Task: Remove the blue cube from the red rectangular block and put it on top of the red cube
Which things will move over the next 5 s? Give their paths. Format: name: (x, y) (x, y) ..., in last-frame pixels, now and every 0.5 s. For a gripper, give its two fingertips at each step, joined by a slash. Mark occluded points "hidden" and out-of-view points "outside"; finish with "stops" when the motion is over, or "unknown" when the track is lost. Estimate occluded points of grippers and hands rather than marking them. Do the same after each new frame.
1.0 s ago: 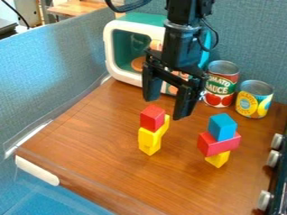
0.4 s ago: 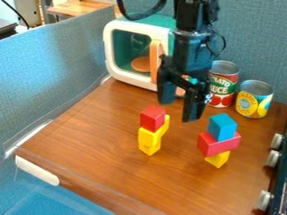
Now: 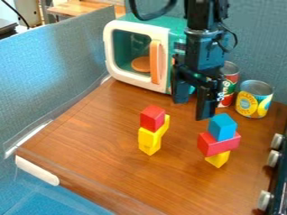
blue cube: (222, 127) (222, 127) (222, 127) (222, 127) (222, 127) (196, 109) (174, 112) (168, 105) (163, 92) (149, 96) (151, 100)
black robot gripper: (180, 102)/(205, 118) (197, 109)/(221, 126) (202, 116)/(225, 133) (204, 119)/(222, 132) (204, 121)/(221, 132) (177, 104)/(194, 113) (154, 107)/(171, 116) (148, 101)/(164, 110) (144, 88)/(162, 97) (129, 93)/(148, 100) (132, 97)/(151, 103)

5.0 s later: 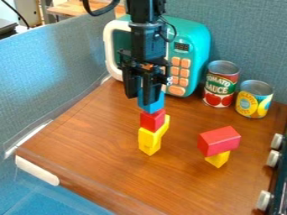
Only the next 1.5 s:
blue cube: (151, 100) (154, 104) (153, 106) (153, 106)
black robot gripper: (132, 97)/(151, 103) (136, 99)/(156, 107) (133, 100)/(161, 110) (138, 77)/(167, 89)

